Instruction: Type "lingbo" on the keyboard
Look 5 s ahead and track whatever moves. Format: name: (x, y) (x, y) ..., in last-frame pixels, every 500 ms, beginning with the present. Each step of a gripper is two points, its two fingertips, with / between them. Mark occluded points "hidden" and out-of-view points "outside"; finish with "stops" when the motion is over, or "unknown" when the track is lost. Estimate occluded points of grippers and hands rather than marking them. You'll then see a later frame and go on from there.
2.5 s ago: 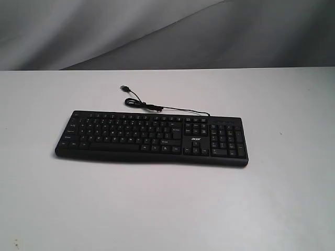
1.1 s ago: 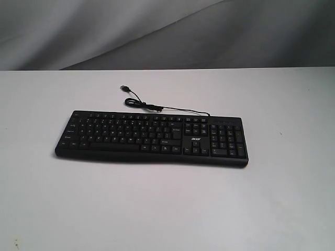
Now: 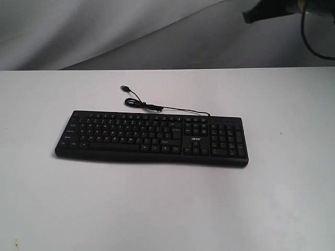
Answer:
robot's right gripper: outside outside (141, 87)/(141, 87) (124, 135)/(124, 135) (139, 130)/(139, 130) (141, 128)/(141, 128) (140, 132)/(140, 132) (141, 133)/(141, 133) (141, 134)/(141, 134) (128, 120)/(128, 120) (131, 126)/(131, 126)

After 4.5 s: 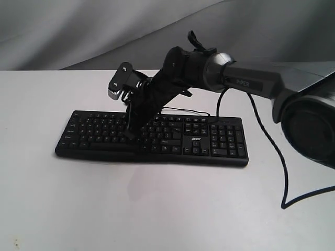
robot's right gripper: (128, 120)/(128, 120) (131, 126)/(131, 126) (132, 128)/(132, 128) (123, 130)/(123, 130) (120, 136)/(120, 136) (119, 136)/(119, 136) (118, 136)/(118, 136) (111, 122)/(111, 122) (108, 124)/(108, 124) (109, 128)/(109, 128) (110, 131)/(110, 131)

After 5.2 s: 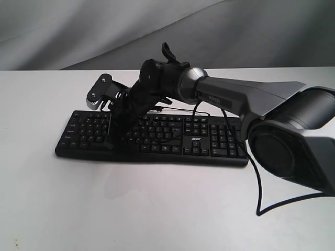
robot's right gripper: (110, 131)/(110, 131) (109, 130)/(109, 130) (111, 138)/(111, 138) (112, 139)/(112, 139) (121, 128)/(121, 128) (142, 125)/(142, 125) (139, 124)/(139, 124) (140, 127)/(140, 127) (132, 73)/(132, 73) (134, 19)/(134, 19) outside

